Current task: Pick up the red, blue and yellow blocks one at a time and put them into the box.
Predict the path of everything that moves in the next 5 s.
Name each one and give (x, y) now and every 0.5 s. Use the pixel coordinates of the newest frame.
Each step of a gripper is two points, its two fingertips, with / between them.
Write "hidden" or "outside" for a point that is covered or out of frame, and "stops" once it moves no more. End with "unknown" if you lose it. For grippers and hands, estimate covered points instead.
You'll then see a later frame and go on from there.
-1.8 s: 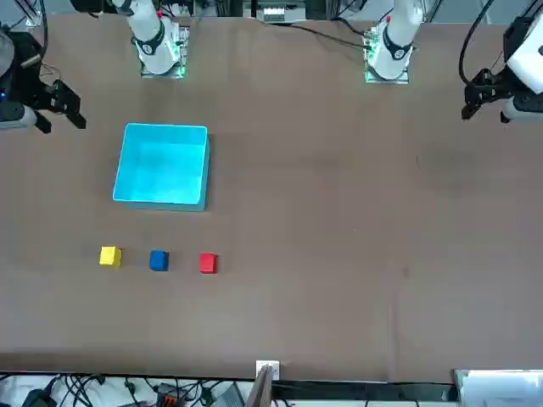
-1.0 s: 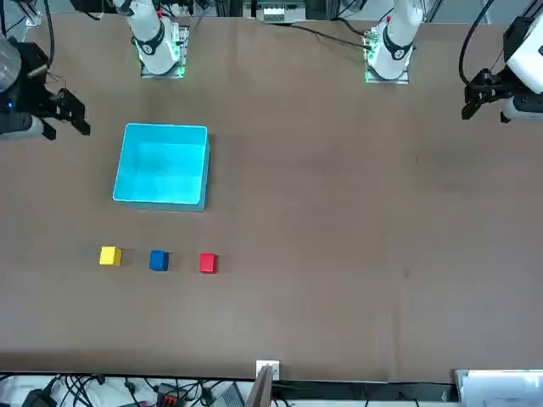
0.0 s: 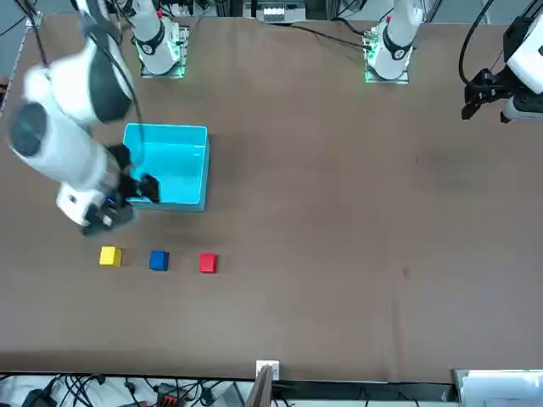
red block: (208, 263) (208, 263) (208, 263) (208, 263) (208, 263) (208, 263) (208, 263) (195, 238) (183, 213) (178, 185) (181, 170)
left gripper: (158, 201)/(129, 209) (185, 226)/(159, 232) (212, 250)/(188, 256) (216, 259)/(193, 265) (220, 265)/(198, 269) (221, 265)/(199, 270) (218, 265)/(200, 268) (206, 240)/(187, 242) (194, 215)/(174, 217) (188, 185)/(168, 189) (191, 168)/(173, 173)

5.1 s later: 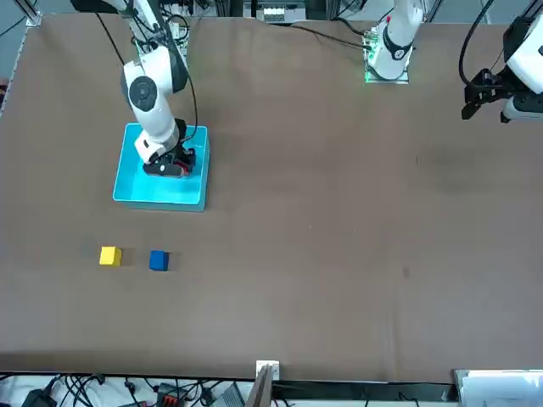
blue block: (159, 260) (159, 260) (159, 260) (159, 260) (159, 260) (159, 260) (159, 260) (159, 260) (159, 260) (158, 259) (153, 242)
left gripper: (192, 165)/(174, 170) (193, 162)/(176, 168) (195, 165)/(173, 169) (177, 201)/(151, 204) (170, 249)/(144, 255) (171, 257)/(147, 263) (173, 261)/(148, 266) (174, 260)/(150, 266) (172, 259)/(150, 265) (168, 257)/(150, 263) (163, 240)/(144, 246)

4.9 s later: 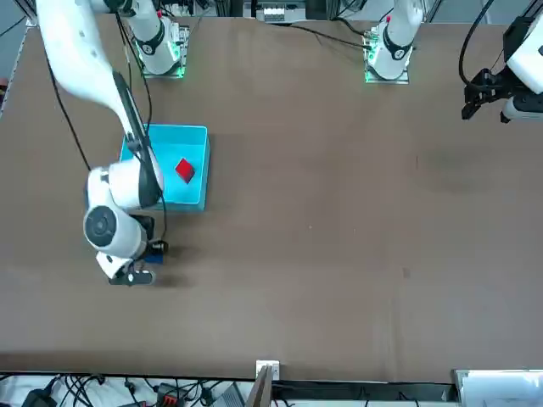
blue block: (154, 254) (149, 207) (147, 171) (148, 156) (151, 155) (153, 156) stops
left gripper: (165, 252)/(145, 258) (160, 205)/(139, 211) (157, 168)/(138, 174) (158, 153)/(140, 159) (155, 158)/(135, 163) (147, 170)/(125, 175) (140, 182)/(115, 186) (127, 209)/(101, 212) (118, 241)/(93, 244) (118, 253)/(97, 259) (119, 256)/(100, 262)

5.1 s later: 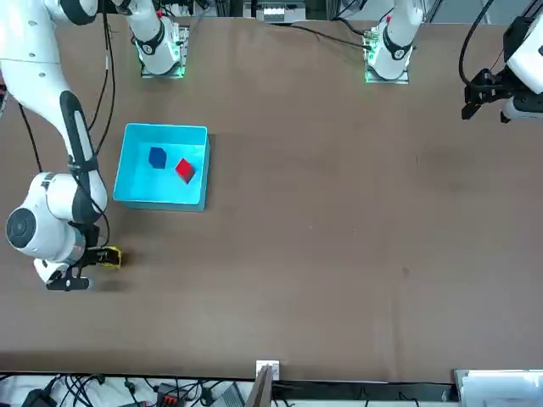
yellow block: (110, 256) (111, 256) (109, 252) (104, 231) (118, 210) (138, 191) (153, 177) (155, 180) (157, 182) stops
left gripper: (119, 257)/(101, 262) (121, 258)/(102, 262) (119, 255)/(100, 258) (115, 234)/(95, 237) (129, 212)/(108, 214) (148, 191)/(128, 193) (158, 174)/(138, 176) (142, 169)/(118, 171) (126, 164)/(97, 166) (108, 158)/(75, 160) (86, 148)/(50, 150)

